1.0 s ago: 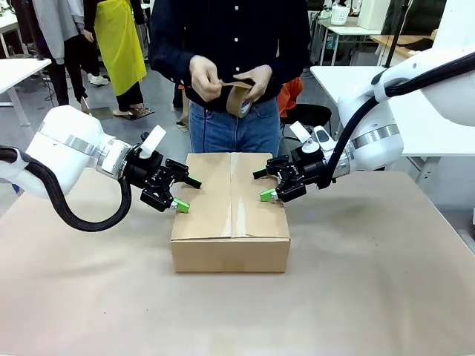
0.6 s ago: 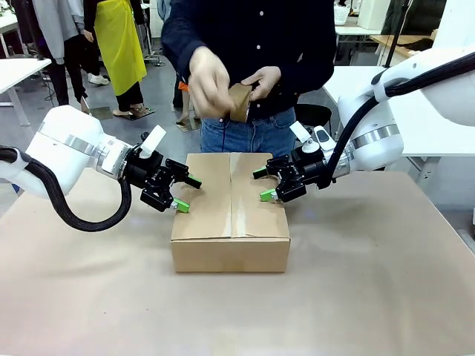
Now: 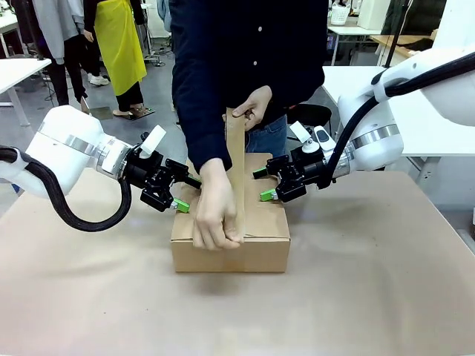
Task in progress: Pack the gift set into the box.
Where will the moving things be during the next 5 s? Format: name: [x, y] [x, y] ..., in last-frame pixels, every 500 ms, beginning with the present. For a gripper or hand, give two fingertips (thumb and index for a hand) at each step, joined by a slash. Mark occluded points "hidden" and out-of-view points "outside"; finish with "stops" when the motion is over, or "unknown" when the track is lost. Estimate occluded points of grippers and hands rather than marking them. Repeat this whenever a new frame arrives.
brown packing tape strip: [235, 177] [235, 182] [235, 188] [234, 191] [233, 191] [233, 192] [233, 195] [233, 200] [233, 204] [233, 207] [233, 209]
hand on the left: [242, 239]/[238, 246] [251, 238]/[241, 251] [259, 238]/[243, 256] [269, 234]/[242, 266] [264, 204]/[245, 244] [261, 178]/[243, 218] [259, 152]/[241, 192] [258, 151]/[240, 184] [250, 149]/[244, 173] [240, 143]/[242, 160] [235, 139]/[237, 154]
hand on the right: [233, 113]/[243, 128] [233, 117]/[243, 132] [233, 121]/[243, 135] [232, 121]/[242, 136] [230, 123]/[241, 138] [231, 125]/[241, 138] [231, 126]/[240, 139] [234, 138]/[242, 147] [233, 140]/[241, 150] [249, 146]/[255, 155] [266, 155]/[271, 163]

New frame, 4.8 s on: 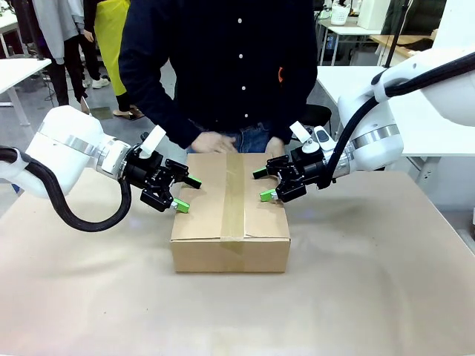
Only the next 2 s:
hand on the left: [235, 139]/[237, 154] outside outside outside [184, 166]/[180, 172]
hand on the right: [266, 154]/[270, 162] [266, 156]/[271, 165] [273, 162]/[277, 173] [277, 169]/[282, 181] [282, 169]/[288, 178]
robot's left gripper: [189, 210]/[201, 186] [189, 210]/[201, 186] [182, 210]/[198, 181] [95, 198]/[110, 153] [106, 206]/[124, 161]
robot's right gripper: [254, 178]/[261, 197] [254, 178]/[261, 197] [250, 172]/[261, 196] [332, 149]/[338, 183] [347, 146]/[348, 178]

